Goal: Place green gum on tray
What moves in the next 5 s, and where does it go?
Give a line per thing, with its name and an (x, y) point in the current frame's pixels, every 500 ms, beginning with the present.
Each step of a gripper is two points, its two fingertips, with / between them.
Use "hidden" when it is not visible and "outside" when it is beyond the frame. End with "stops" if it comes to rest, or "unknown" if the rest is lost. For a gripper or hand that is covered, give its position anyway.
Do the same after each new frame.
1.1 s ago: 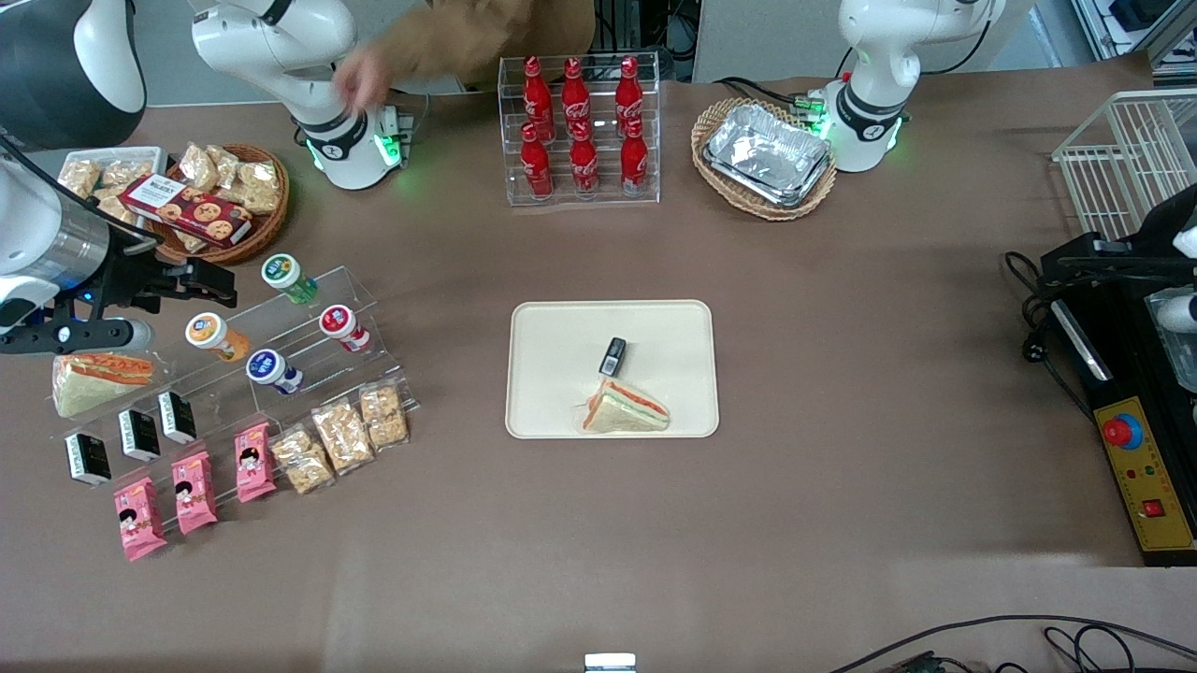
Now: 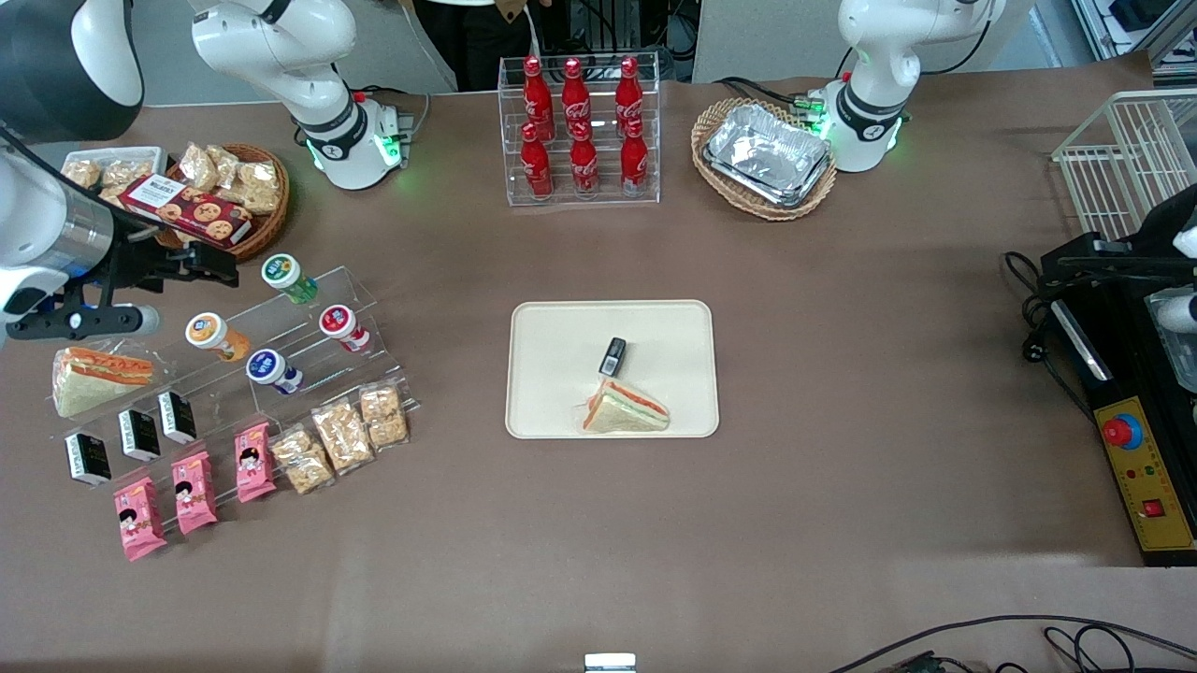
green gum bottle with white lid: (288, 279) (288, 279) (288, 279) (288, 279) (288, 279) (289, 282) (280, 280) (265, 274) (250, 268) (303, 279) (405, 302)
gripper: (167, 287)/(236, 281) (182, 254)/(247, 248) (209, 255)/(268, 250) (238, 268)/(291, 264) (259, 274)/(308, 270) (275, 275)/(306, 272) (261, 285)/(293, 282) (222, 279)/(258, 274) (193, 251)/(231, 244) (302, 243)/(340, 239) (442, 280)/(478, 280)

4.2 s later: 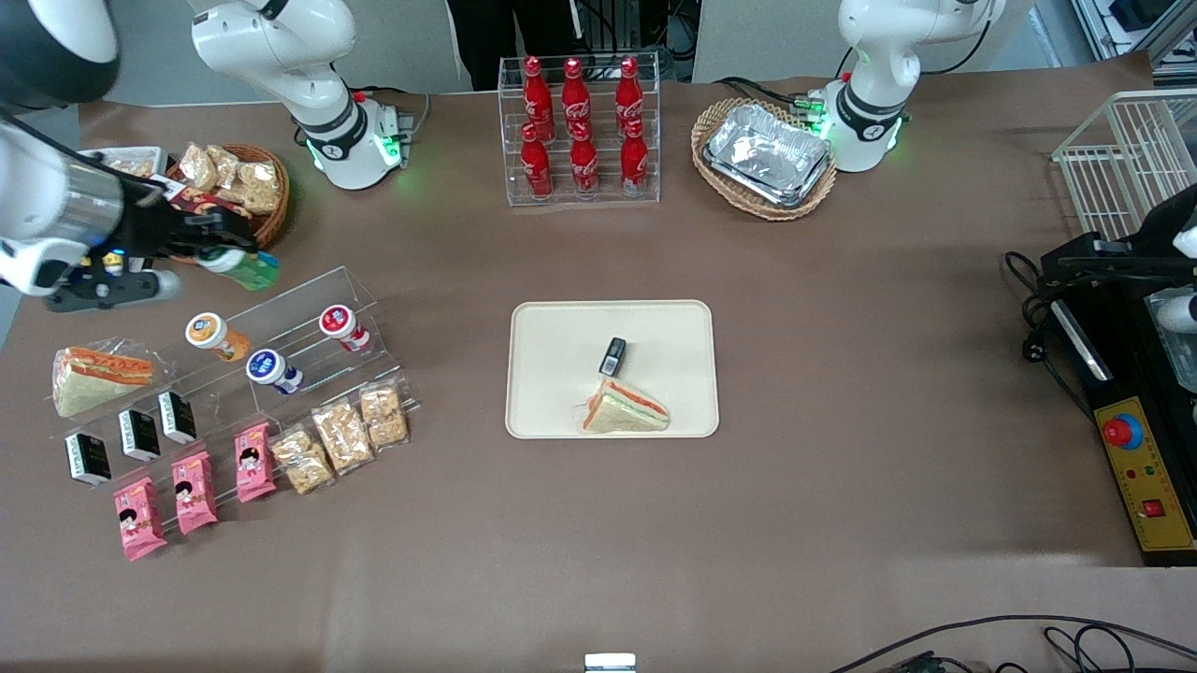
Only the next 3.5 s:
green gum bottle with white lid: (243, 265) (345, 288) (448, 312) (527, 329) (532, 330) stops
gripper: (217, 253)/(254, 245) (371, 252)/(410, 250) (481, 299)/(515, 298) (512, 321)/(542, 319) (527, 322)/(557, 320) (515, 329)/(563, 326) (436, 328)/(491, 325) (331, 312)/(390, 307)

